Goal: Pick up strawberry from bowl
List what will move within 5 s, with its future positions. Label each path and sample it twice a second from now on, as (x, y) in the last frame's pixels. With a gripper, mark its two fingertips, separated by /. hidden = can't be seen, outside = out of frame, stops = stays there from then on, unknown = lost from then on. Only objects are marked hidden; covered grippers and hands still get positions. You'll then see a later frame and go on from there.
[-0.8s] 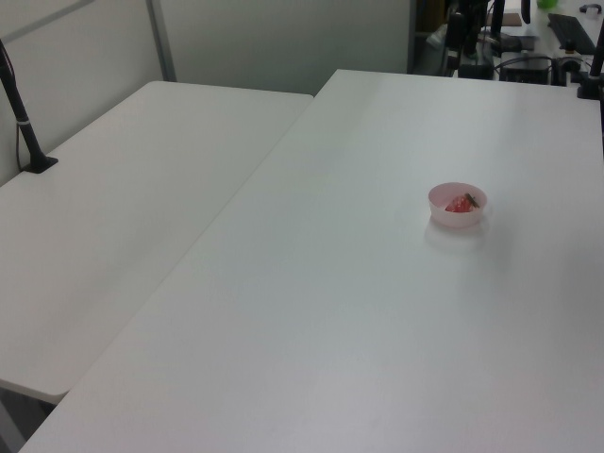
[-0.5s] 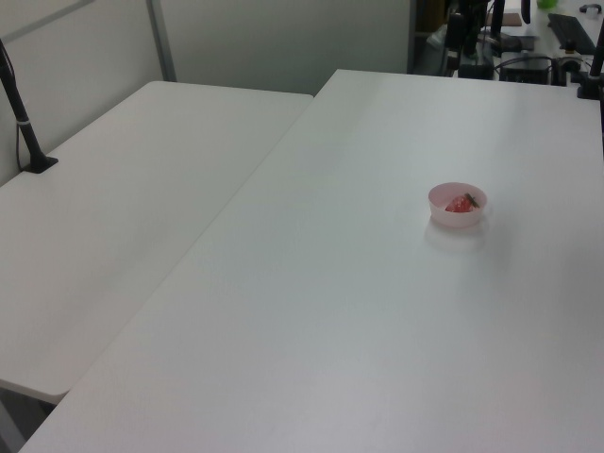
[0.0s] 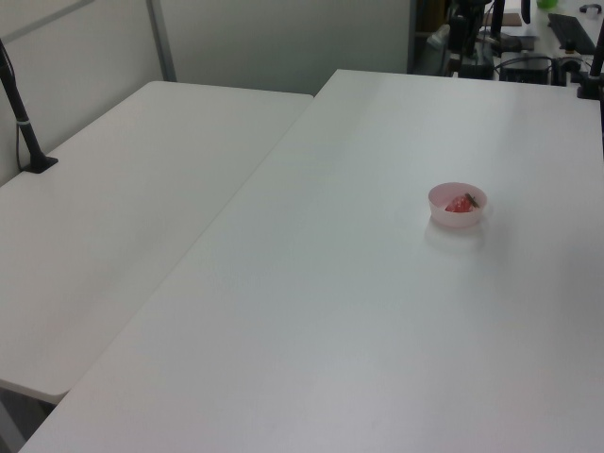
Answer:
red strawberry: (462, 204) (462, 204) (462, 204) (461, 204) (460, 205) (461, 196) (450, 159) (438, 154) (431, 166) stops
gripper: (467, 56)/(456, 72) (469, 98)/(482, 117) (465, 164)/(481, 177) (452, 196)/(467, 211) (450, 201)/(462, 214) (456, 198)/(464, 206) (440, 153)/(446, 162) (437, 145)/(437, 153) (429, 159)/(425, 171) (439, 96)/(427, 114) (480, 54)/(462, 72)

